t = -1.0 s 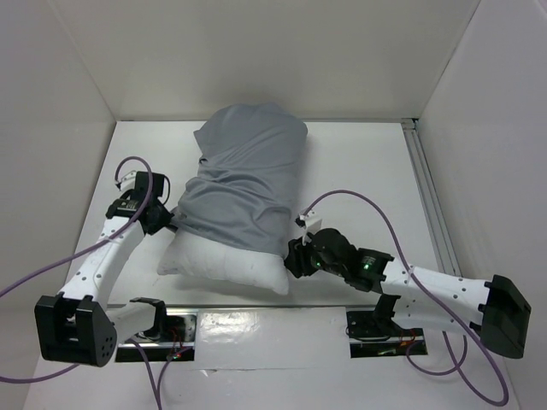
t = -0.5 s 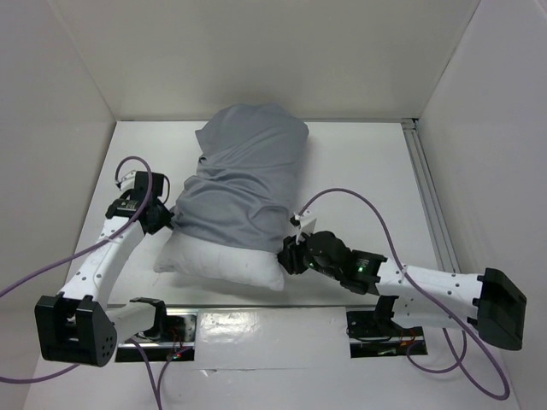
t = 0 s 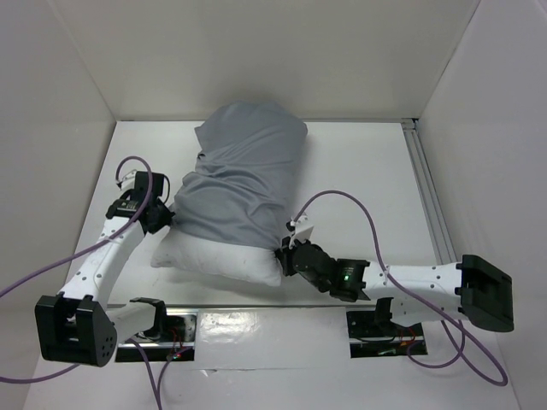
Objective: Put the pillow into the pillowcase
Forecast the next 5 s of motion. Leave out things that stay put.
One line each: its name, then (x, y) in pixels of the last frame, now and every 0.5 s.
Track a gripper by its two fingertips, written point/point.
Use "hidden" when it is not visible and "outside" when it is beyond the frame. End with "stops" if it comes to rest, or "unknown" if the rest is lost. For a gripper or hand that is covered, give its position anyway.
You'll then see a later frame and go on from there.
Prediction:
white pillow: (237, 201) (238, 183) (235, 130) (239, 146) (227, 141) (248, 115) (266, 88) (278, 89) (268, 121) hidden hidden
grey pillowcase: (243, 177) (243, 174) (248, 179) (244, 193) (227, 178) (248, 149) (266, 119) (281, 112) (270, 110) (236, 135) (167, 167)
robot's left gripper: (163, 221)/(163, 221) (169, 209)/(169, 209) (137, 92)/(137, 92) (157, 85)/(157, 85) (144, 65)/(144, 65) (156, 61)/(156, 61) (149, 36)/(149, 36) (158, 35)/(158, 35) (127, 22)/(127, 22) (102, 9)/(102, 9) (79, 1)/(79, 1)
robot's right gripper: (277, 250)/(277, 250) (285, 226)/(285, 226) (317, 87)/(317, 87) (322, 104)/(322, 104) (305, 102)/(305, 102) (325, 73)/(325, 73) (365, 20)/(365, 20) (381, 18)/(381, 18) (412, 3)/(412, 3) outside outside

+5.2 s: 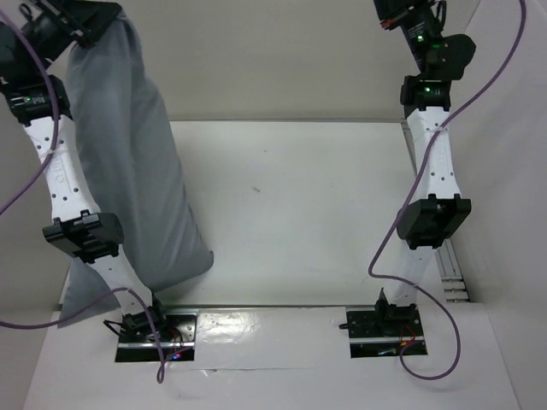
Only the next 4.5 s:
grey pillowcase: (128, 181) (198, 184) (258, 227) (268, 228) (278, 225) (280, 217) (282, 217) (275, 204) (268, 186) (267, 184)
robot's left gripper: (119, 4)/(119, 4) (197, 25)/(197, 25) (237, 75)/(239, 63) (196, 165)/(208, 156) (217, 215)/(227, 207) (220, 200)/(229, 192) (216, 198)/(226, 190) (216, 200)/(227, 192) (207, 184)/(222, 174) (180, 158)/(206, 152)
robot's right gripper: outside (313, 43)/(313, 43) (332, 64)/(337, 63) (296, 200)/(321, 200) (305, 191)/(329, 196) (295, 158)/(318, 161) (334, 158)/(364, 170) (323, 218)/(349, 231) (317, 164)/(343, 173) (373, 142)/(403, 157)

